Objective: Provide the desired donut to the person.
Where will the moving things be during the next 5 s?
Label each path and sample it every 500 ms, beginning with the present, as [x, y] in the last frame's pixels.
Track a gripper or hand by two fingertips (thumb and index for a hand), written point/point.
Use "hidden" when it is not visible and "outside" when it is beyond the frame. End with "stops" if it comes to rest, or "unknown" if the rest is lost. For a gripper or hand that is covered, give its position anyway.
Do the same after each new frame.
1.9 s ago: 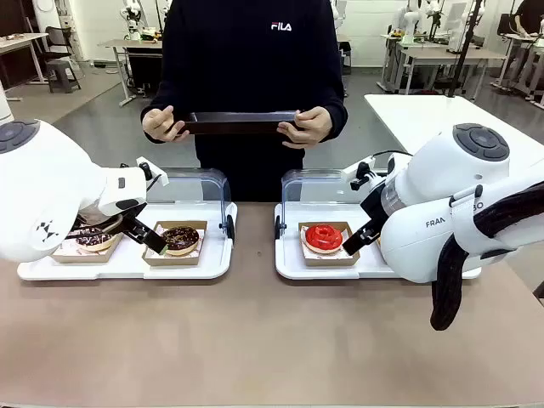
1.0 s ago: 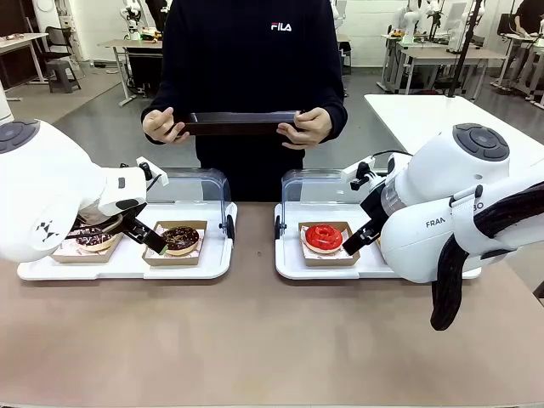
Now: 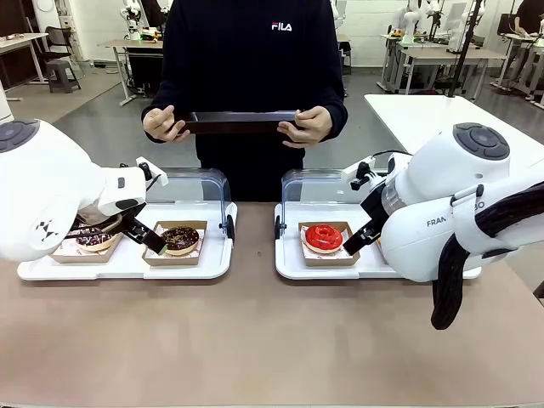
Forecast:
robot's left gripper: [163, 251]/[136, 233] [102, 252]/[80, 232] [29, 241]/[23, 222] outside outside outside outside stops
robot's right gripper: [376, 232]/[348, 251] [441, 207]/[419, 231] [476, 194]/[474, 218] [475, 185]/[478, 210] [472, 181]/[478, 208] [468, 182]/[476, 212] [467, 179]/[475, 210] [465, 181]/[473, 212] [470, 177]/[478, 209] [474, 168]/[483, 202] [475, 166]/[483, 200]

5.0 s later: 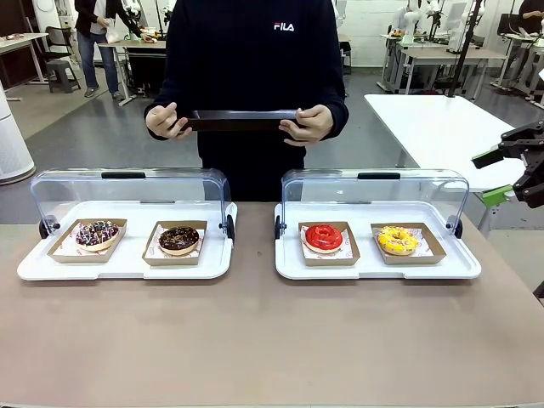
hand on the left: [175, 104]/[176, 116] [185, 128]/[189, 140] [190, 136]/[194, 148] [177, 130]/[182, 142] [179, 128]/[184, 140] [182, 125]/[187, 136] [184, 121]/[188, 132] [183, 120]/[187, 132] stops
hand on the right: [299, 114]/[297, 118] [311, 116]/[298, 115] [318, 143]/[326, 161] [315, 154]/[325, 172] stops
robot's right gripper: [475, 166]/[483, 200] [476, 167]/[484, 200] [475, 167]/[483, 200] [475, 167]/[483, 200] [475, 167]/[483, 200] [475, 167]/[483, 200] [474, 167]/[482, 201] [388, 198]/[391, 231] [353, 229]/[357, 257] [346, 238]/[351, 265] [345, 241]/[350, 269]

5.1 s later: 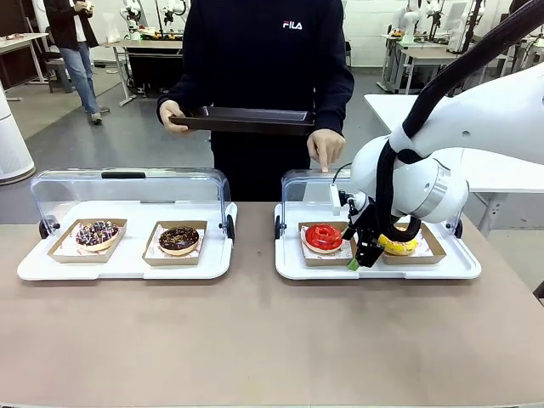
red glazed donut in cardboard box: [327, 243] [325, 241] [328, 238] [332, 238] [342, 224] [348, 196] [348, 202] stops
black serving tray: [247, 121] [247, 121] [247, 121] [247, 121] [247, 121] [248, 120] [247, 120] [247, 126] [245, 142] [244, 155] [243, 155]
hand on the left: [184, 116]/[187, 129] [184, 116]/[187, 129] [184, 116]/[187, 128] [184, 117]/[187, 129] [184, 117]/[188, 129] [185, 117]/[188, 129] [183, 116]/[186, 128] [184, 122]/[183, 137] [175, 135]/[174, 149] [166, 145]/[166, 159] [161, 144]/[165, 159]
hand on the right: [312, 156]/[325, 172] [312, 156]/[325, 172] [312, 155]/[325, 172] [312, 155]/[325, 172] [312, 155]/[325, 172] [313, 150]/[321, 159] [316, 124]/[307, 131] [315, 121]/[312, 136] [320, 138]/[322, 150] [325, 152]/[330, 161] [324, 151]/[329, 160]
robot's right gripper: [345, 244]/[348, 267] [345, 253]/[347, 263] [348, 259]/[348, 260] [352, 257]/[352, 257] [372, 245]/[372, 246] [388, 220]/[389, 221] [384, 227]/[385, 228] stops

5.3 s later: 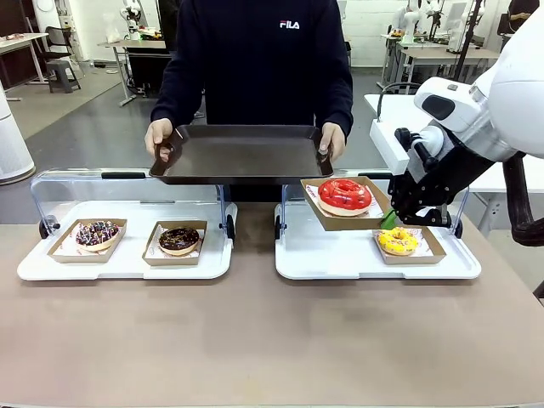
red glazed donut in cardboard box: [347, 202] [339, 188] [321, 170] [287, 146] [281, 140] [285, 146] stops
robot's right gripper: [383, 227]/[384, 227] [383, 227]/[384, 227] [340, 174]/[340, 175] [296, 154]/[296, 155] [300, 157]/[300, 158] [307, 156]/[307, 163] [302, 144]/[303, 166] [302, 136]/[303, 161] [303, 139]/[305, 166] stops

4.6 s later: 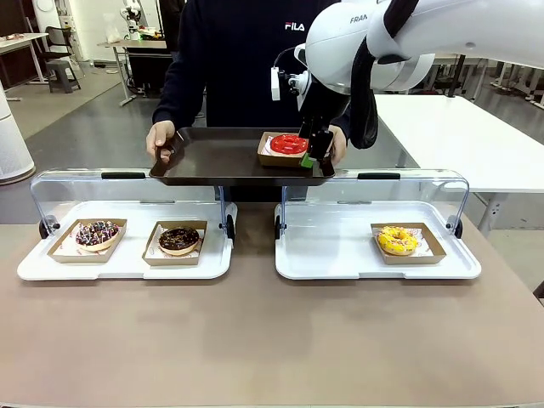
red glazed donut in cardboard box: [285, 149] [285, 149] [285, 147] [285, 143] [283, 138] [282, 133] [281, 131] [281, 132] [281, 131] [282, 128] [286, 127]
black serving tray: [244, 156] [244, 156] [244, 154] [245, 150] [244, 144] [244, 139] [244, 137] [244, 137] [243, 136] [245, 133] [252, 133]
hand on the left: [159, 145]/[166, 161] [160, 145]/[166, 160] [161, 143]/[168, 158] [167, 140]/[171, 153] [174, 137]/[175, 147] [181, 134]/[179, 140] [183, 132]/[181, 137] [182, 131]/[181, 137] [181, 130]/[182, 136] [181, 124]/[169, 134] [92, 154]/[71, 171]
hand on the right: [326, 152]/[332, 162] [326, 152]/[332, 162] [325, 149]/[331, 158] [322, 145]/[328, 154] [318, 141]/[324, 151] [314, 137]/[320, 148] [313, 137]/[318, 147] [312, 138]/[318, 148] [311, 139]/[316, 149] [311, 130]/[317, 143] [316, 130]/[323, 139]
robot's right gripper: [303, 139]/[305, 165] [303, 139]/[305, 165] [303, 139]/[305, 165] [303, 139]/[305, 165] [366, 112]/[365, 138] [448, 132]/[454, 159] [476, 146]/[478, 173] [485, 142]/[480, 167] stops

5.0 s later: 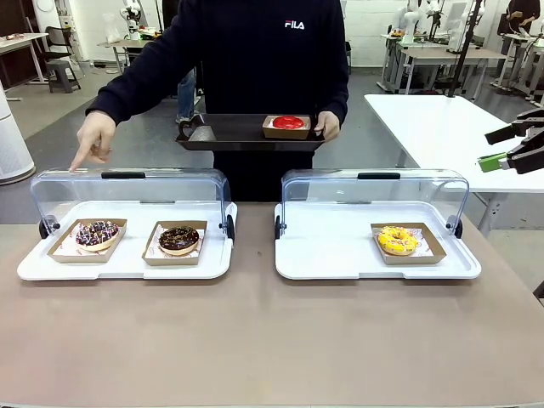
robot's left gripper: outside outside outside [6, 220]/[8, 191] [16, 289]/[29, 259] [30, 291]/[44, 260] [46, 275]/[57, 246] [50, 268]/[61, 241] [52, 269]/[63, 242] [60, 264]/[63, 257] [61, 266]/[65, 259]

